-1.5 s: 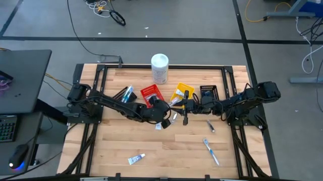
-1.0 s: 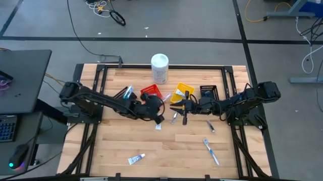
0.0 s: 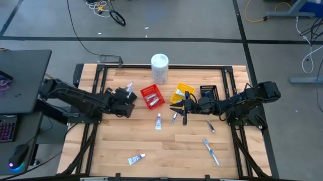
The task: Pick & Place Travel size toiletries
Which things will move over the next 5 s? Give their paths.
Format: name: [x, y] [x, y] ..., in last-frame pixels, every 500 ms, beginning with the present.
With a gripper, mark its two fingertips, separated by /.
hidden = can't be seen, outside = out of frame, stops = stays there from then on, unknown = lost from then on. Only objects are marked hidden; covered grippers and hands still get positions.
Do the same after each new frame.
robot's left gripper: [126, 95]/[126, 95] [129, 98]/[129, 98] [129, 97]/[129, 98] [128, 96]/[130, 98] [130, 89]/[134, 93] [144, 93]/[146, 98] [147, 97]/[149, 101] [152, 98]/[154, 103] stops
robot's right gripper: [170, 108]/[170, 106] [170, 107]/[170, 104] [170, 102]/[170, 99] [170, 99]/[171, 96] [170, 101]/[170, 99] [170, 106]/[171, 103] [173, 118]/[173, 116] [173, 123]/[173, 121] [172, 119]/[172, 117] [172, 116]/[172, 113] [174, 119]/[173, 115]

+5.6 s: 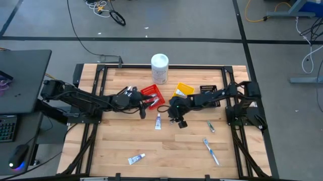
silver nail clipper: [174, 118] hidden hidden hidden hidden [167, 110] [167, 110] [166, 110] [164, 110] [164, 108] [166, 100]
robot's left gripper: [153, 97]/[155, 102] [153, 99]/[155, 104] [153, 99]/[155, 104] [153, 99]/[155, 104] [155, 101]/[156, 106] [163, 107]/[163, 113] [172, 109]/[172, 115] [172, 108]/[172, 115] [172, 108]/[172, 113] [172, 108]/[172, 111] [165, 97]/[166, 99]
robot's right gripper: [170, 121]/[169, 117] [176, 119]/[174, 114] [177, 120]/[175, 116] [172, 121]/[172, 119] [167, 109]/[167, 107] [166, 110]/[166, 108] [168, 111]/[168, 109] [168, 109]/[168, 107] [166, 109]/[166, 107] [166, 109]/[166, 107] [170, 101]/[171, 97]

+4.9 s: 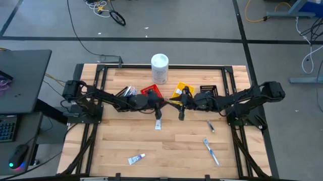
silver nail clipper: [166, 100] hidden hidden hidden hidden [149, 95] stops
robot's left gripper: [168, 100]/[169, 102] [153, 94]/[154, 96] [151, 94]/[155, 97] [161, 95]/[164, 99] [165, 116]/[166, 120] [154, 119]/[157, 123] [157, 122]/[160, 125] [161, 118]/[164, 123] [165, 115]/[169, 121] [161, 116]/[166, 120] [161, 114]/[166, 117]

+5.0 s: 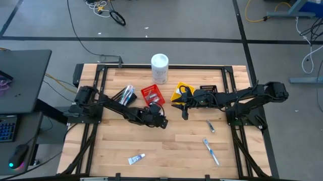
small toothpaste tube: hidden [161, 116] [161, 116] [167, 118] [169, 118] [170, 118] [170, 119] [171, 118] [171, 117] [174, 116] [178, 106]
robot's left gripper: [161, 114]/[166, 117] [162, 116]/[166, 120] [163, 117]/[165, 119] [170, 119]/[171, 121] [174, 117]/[175, 119] [171, 118]/[171, 121] [172, 117]/[172, 120] [172, 116]/[172, 118] [172, 115]/[173, 119] [171, 110]/[173, 116] [171, 105]/[173, 111]
robot's right gripper: [172, 105]/[172, 102] [172, 105]/[172, 102] [172, 105]/[172, 102] [176, 111]/[176, 108] [174, 112]/[173, 109] [174, 121]/[173, 117] [174, 120]/[173, 116] [174, 120]/[174, 116] [174, 119]/[174, 117] [174, 117]/[174, 114] [179, 106]/[180, 104]

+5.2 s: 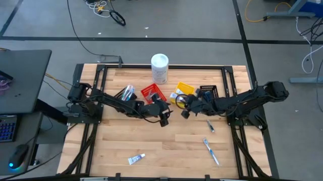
small toothpaste tube: [180, 100] [184, 95] stops
robot's left gripper: [171, 105]/[173, 111] [170, 105]/[172, 111] [169, 105]/[172, 111] [169, 105]/[172, 111] [169, 105]/[172, 111] [170, 114]/[172, 120] [162, 130]/[163, 136] [156, 141]/[157, 148] [144, 156]/[144, 163] [142, 155]/[142, 162] [145, 151]/[146, 158]
robot's right gripper: [181, 100]/[182, 98] [190, 94]/[192, 93] [187, 95]/[189, 94] [185, 96]/[188, 94] [173, 103]/[174, 100] [172, 118]/[172, 114] [178, 137]/[177, 132] [181, 149]/[181, 144] [182, 152]/[181, 147] stops

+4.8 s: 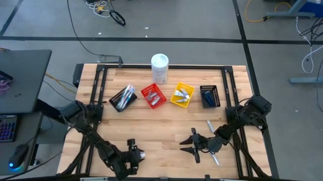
blue wrapped toothbrush: [211, 151] [211, 151] hidden [211, 151] [210, 152] [207, 153] [199, 141] [184, 119] [175, 108] stops
robot's left gripper: [144, 152]/[144, 159] [146, 151]/[146, 158] [147, 149]/[147, 156] [152, 145]/[153, 152] [157, 145]/[157, 152] [157, 145]/[157, 153] [160, 137]/[161, 143] [169, 124]/[171, 131] [175, 112]/[178, 118] [176, 108]/[179, 112] [176, 110]/[177, 110]
robot's right gripper: [180, 150]/[180, 145] [189, 151]/[188, 145] [213, 154]/[215, 149] [211, 152]/[212, 147] [211, 150]/[213, 146] [205, 149]/[208, 146] [198, 140]/[198, 139] [183, 116]/[183, 116] [173, 105]/[173, 105] [172, 106]/[172, 106] [173, 108]/[173, 108]

